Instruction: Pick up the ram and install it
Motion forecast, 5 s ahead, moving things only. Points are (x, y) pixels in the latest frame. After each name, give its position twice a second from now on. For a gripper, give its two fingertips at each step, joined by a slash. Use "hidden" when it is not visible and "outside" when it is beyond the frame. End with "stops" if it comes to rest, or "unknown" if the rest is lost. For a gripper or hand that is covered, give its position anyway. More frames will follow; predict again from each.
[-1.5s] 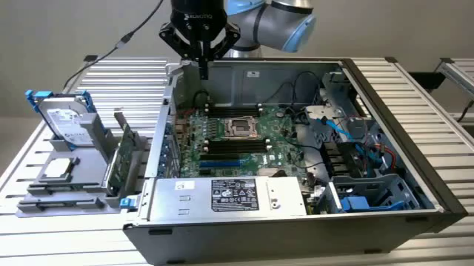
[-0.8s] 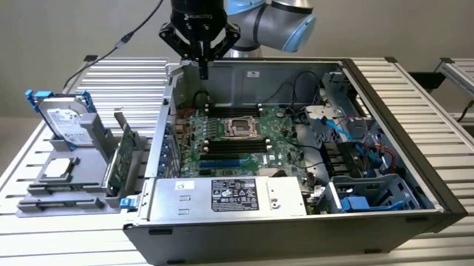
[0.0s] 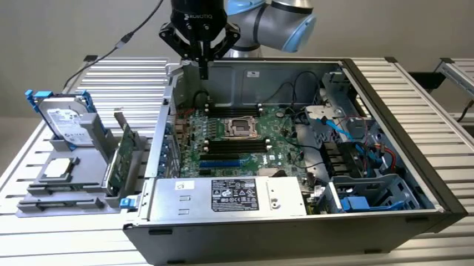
gripper: (203, 76)/(203, 76) (191, 77)/(191, 77) (178, 78)/(178, 78) (166, 80)/(165, 80) (153, 82)/(153, 82) (139, 85)/(139, 85) (126, 88)/(125, 88) (111, 91)/(111, 91) (97, 94)/(96, 94) (81, 99)/(80, 99) (65, 105)/(65, 105)

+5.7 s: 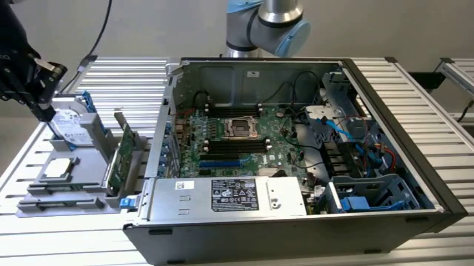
gripper: (48, 117)/(48, 117) (38, 125)/(38, 125) (38, 125)/(38, 125) (38, 125)/(37, 125) (38, 125)/(37, 125) (37, 126)/(36, 126) (36, 126)/(36, 126) stops

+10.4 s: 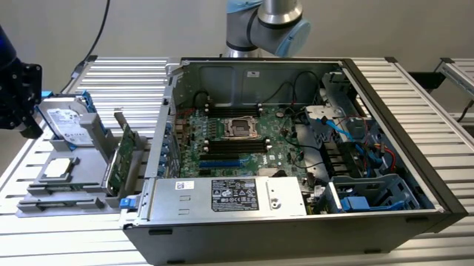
gripper: (33, 136)/(33, 137) (33, 138)/(32, 138) (33, 138)/(32, 138) (33, 138)/(32, 138) (33, 138)/(32, 138) (40, 128)/(23, 147) (44, 114)/(10, 154) (44, 113)/(9, 154) (43, 118)/(14, 153) (36, 133)/(28, 143) (33, 138)/(32, 138)

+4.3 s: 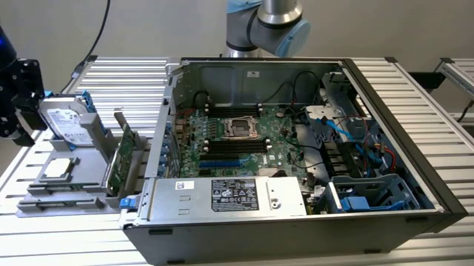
gripper: (40, 126)/(22, 148) (32, 138)/(32, 138) (37, 132)/(28, 144) (43, 120)/(16, 152) (44, 114)/(10, 154) (44, 114)/(10, 154) (44, 114)/(10, 154) (44, 115)/(11, 153) (42, 122)/(18, 151) (39, 128)/(24, 147) (38, 133)/(27, 146)

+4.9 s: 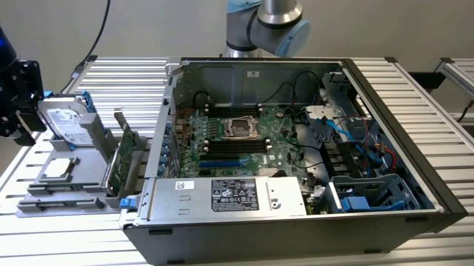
gripper: (38, 131)/(26, 146) (40, 136)/(30, 149) (41, 142)/(31, 154) (42, 148)/(32, 161) (42, 154)/(33, 167) (42, 160)/(33, 174) (43, 166)/(33, 180) (44, 171)/(34, 185) (46, 174)/(37, 188) (49, 177)/(40, 191) (51, 180)/(42, 194)

